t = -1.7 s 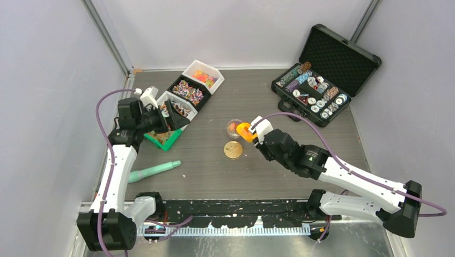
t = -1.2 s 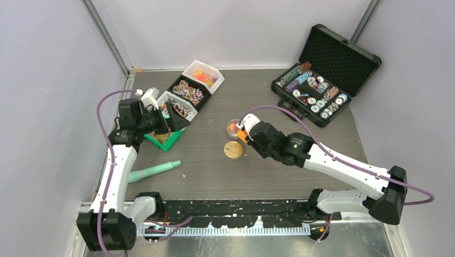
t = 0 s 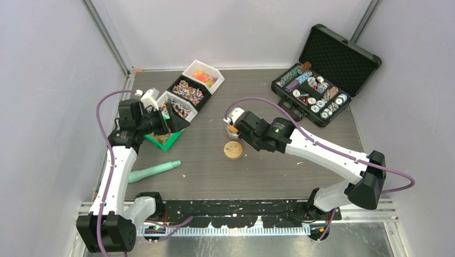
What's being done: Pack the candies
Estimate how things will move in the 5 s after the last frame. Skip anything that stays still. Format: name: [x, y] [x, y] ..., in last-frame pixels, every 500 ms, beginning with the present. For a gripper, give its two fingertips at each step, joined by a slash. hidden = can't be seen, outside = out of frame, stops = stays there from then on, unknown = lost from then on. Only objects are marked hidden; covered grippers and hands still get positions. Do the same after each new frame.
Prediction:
orange plastic scoop: [245, 133] [246, 132] hidden hidden [275, 137] stops
robot's right gripper: [256, 141]/[260, 136] [258, 140]/[262, 135] [274, 141]/[279, 138] [275, 146]/[279, 143] [276, 146]/[280, 143] [272, 143]/[284, 136] [248, 122]/[255, 120] [246, 124]/[246, 124] [244, 125]/[244, 125] [245, 127]/[245, 127] [252, 127]/[252, 127]

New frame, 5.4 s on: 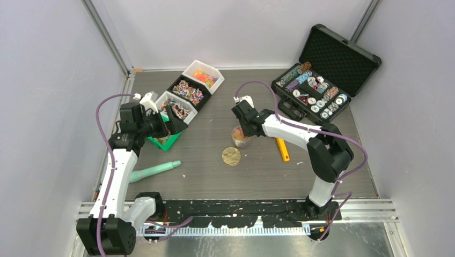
round gold lid: [231, 156] [231, 156] [231, 156] [231, 157] [231, 157] [230, 158] [232, 157] [232, 157] [231, 154] [234, 148] [239, 140]
robot's left gripper: [171, 129]/[187, 125] [175, 134]/[191, 130] [169, 138]/[188, 136] [168, 138]/[187, 137] [167, 139]/[187, 137] [167, 139]/[186, 137] [166, 139]/[186, 137] stops
robot's right gripper: [250, 131]/[252, 130] [240, 126]/[255, 121] [219, 153]/[234, 146] [224, 155]/[241, 148] [223, 158]/[241, 149] [222, 159]/[240, 151] [223, 158]/[242, 151] [224, 159]/[240, 152] [220, 160]/[236, 152] [230, 141]/[248, 134] [239, 134]/[257, 128]

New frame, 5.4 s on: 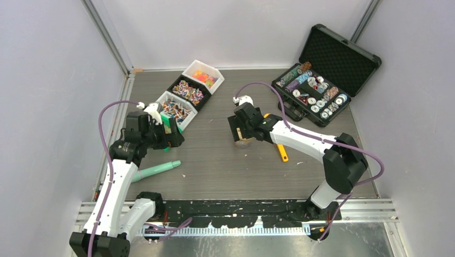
robot's left gripper: [163, 140]/[183, 138] [164, 140]/[184, 138] [164, 140]/[184, 138] [165, 140]/[185, 138] [166, 140]/[186, 138] [180, 137]/[195, 137] [205, 133]/[220, 131] [225, 128]/[237, 126] [231, 130]/[240, 128] [232, 134]/[239, 133] [234, 134]/[239, 133]
robot's right gripper: [237, 134]/[254, 128] [236, 136]/[253, 129] [236, 136]/[254, 129] [237, 133]/[255, 127] [238, 127]/[257, 121] [252, 120]/[268, 120] [255, 125]/[264, 125] [253, 129]/[260, 129] [253, 131]/[258, 131] stops

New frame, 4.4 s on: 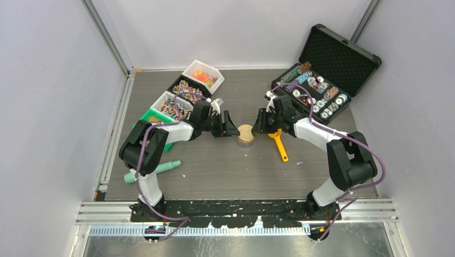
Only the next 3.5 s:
robot's left gripper: [232, 135]/[240, 133] [234, 134]/[239, 133] [233, 138]/[239, 136] [235, 137]/[239, 136] [234, 136]/[237, 135] [226, 131]/[233, 129] [208, 107]/[224, 110] [189, 120]/[207, 125]
robot's right gripper: [253, 131]/[258, 131] [252, 132]/[256, 133] [251, 133]/[255, 134] [252, 134]/[255, 134] [251, 134]/[253, 134] [250, 132]/[262, 135] [272, 117]/[289, 118] [283, 125]/[299, 127]

